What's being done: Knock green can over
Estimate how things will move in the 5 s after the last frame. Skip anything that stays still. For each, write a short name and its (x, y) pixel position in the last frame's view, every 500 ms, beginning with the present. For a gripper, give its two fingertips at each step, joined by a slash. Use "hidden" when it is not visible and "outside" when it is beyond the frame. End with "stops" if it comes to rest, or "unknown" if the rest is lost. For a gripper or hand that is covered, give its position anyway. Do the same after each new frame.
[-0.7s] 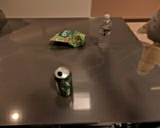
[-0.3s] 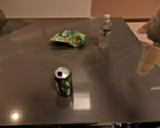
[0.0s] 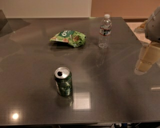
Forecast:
green soda can: (64, 81) (64, 81) (64, 81) (64, 81) (64, 81) (64, 81) (64, 82) (65, 80) (71, 73) (82, 65) (90, 61)
robot gripper: (138, 73)/(134, 31) (118, 74)/(113, 33) (102, 77)/(95, 38) (89, 83)/(81, 44) (80, 90)/(71, 51) (72, 97)/(63, 57) (65, 95)/(60, 64) (62, 88)/(61, 68) (68, 79)/(66, 61) (79, 71)/(78, 55) (87, 67)/(85, 53)

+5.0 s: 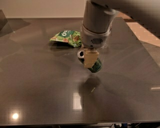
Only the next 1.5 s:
green soda can: (90, 61) (90, 64) (90, 68) (85, 71)
robot gripper: (87, 67)/(85, 53) (87, 71)/(86, 57) (88, 75)/(86, 62) (89, 81)/(86, 61)

